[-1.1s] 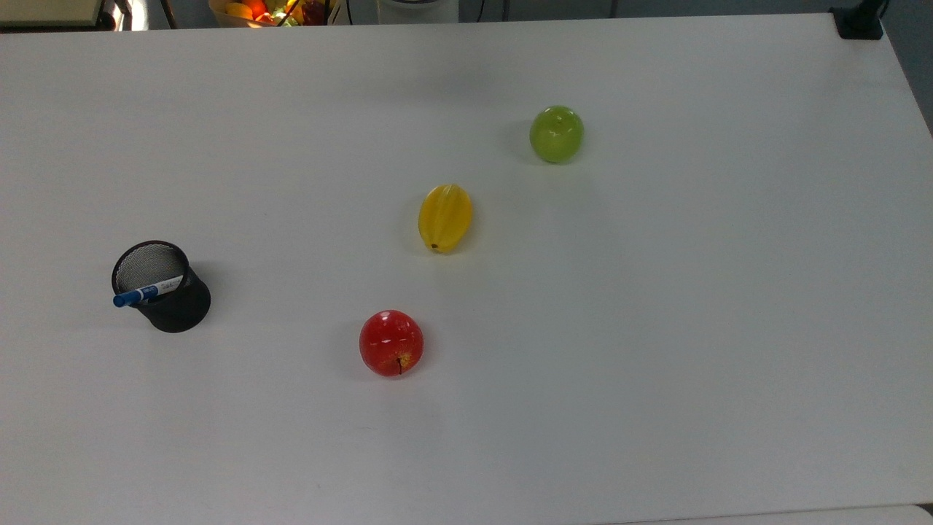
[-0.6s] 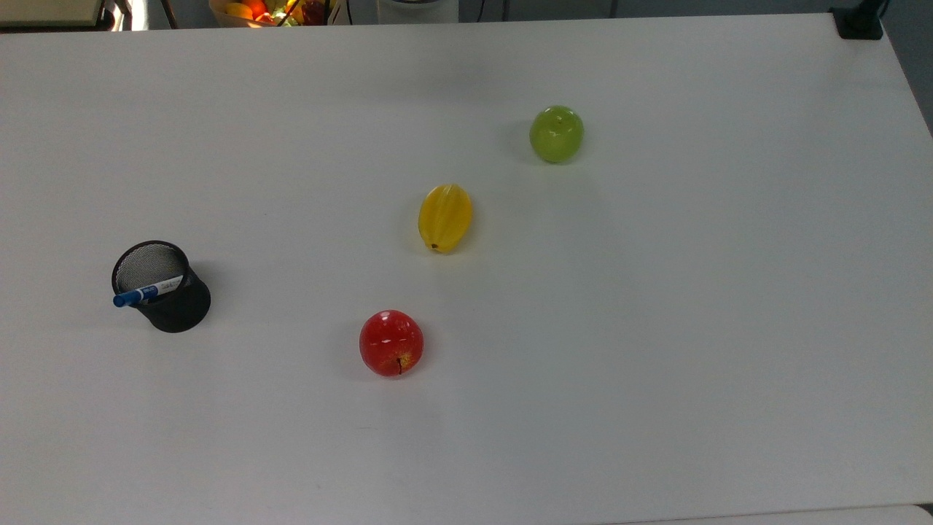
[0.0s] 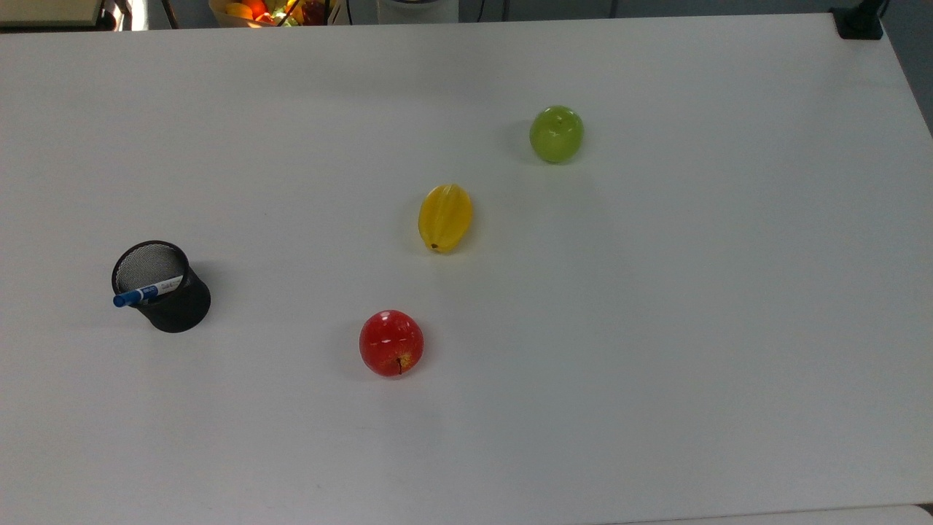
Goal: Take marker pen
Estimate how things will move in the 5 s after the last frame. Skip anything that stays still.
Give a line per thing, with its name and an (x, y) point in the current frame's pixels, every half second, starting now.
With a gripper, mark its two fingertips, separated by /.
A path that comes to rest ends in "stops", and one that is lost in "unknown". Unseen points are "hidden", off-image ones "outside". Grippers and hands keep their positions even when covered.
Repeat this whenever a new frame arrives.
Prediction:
blue and white marker pen: (152, 290) (152, 290) (152, 290) (152, 290) (152, 290) (152, 290) (152, 290) (151, 290) (139, 286) (106, 276) (59, 238)
gripper: outside (119, 49)/(186, 65) (44, 122)/(101, 149) (58, 174)/(113, 203) (48, 224)/(105, 255) (79, 260)/(126, 284) (93, 277)/(132, 295) (104, 295)/(140, 313) (112, 304)/(123, 310) (67, 288)/(78, 294) outside

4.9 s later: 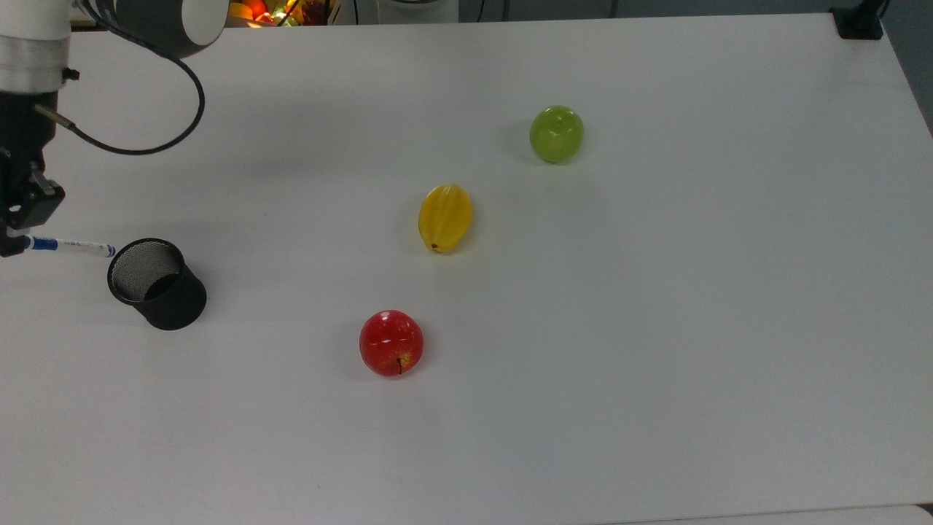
blue and white marker pen: (57, 245) (70, 201) (201, 172) (299, 157) (353, 166) (354, 196) (355, 212) stops
gripper: outside/(8, 253) (8, 202)/(18, 209) (156, 193)/(168, 197) (279, 186)/(293, 187) (339, 199)/(352, 199) (347, 231)/(359, 230) (345, 240)/(362, 239) (348, 241)/(371, 240) (293, 214)/(344, 218) (240, 114)/(315, 124) (250, 98)/(325, 110)

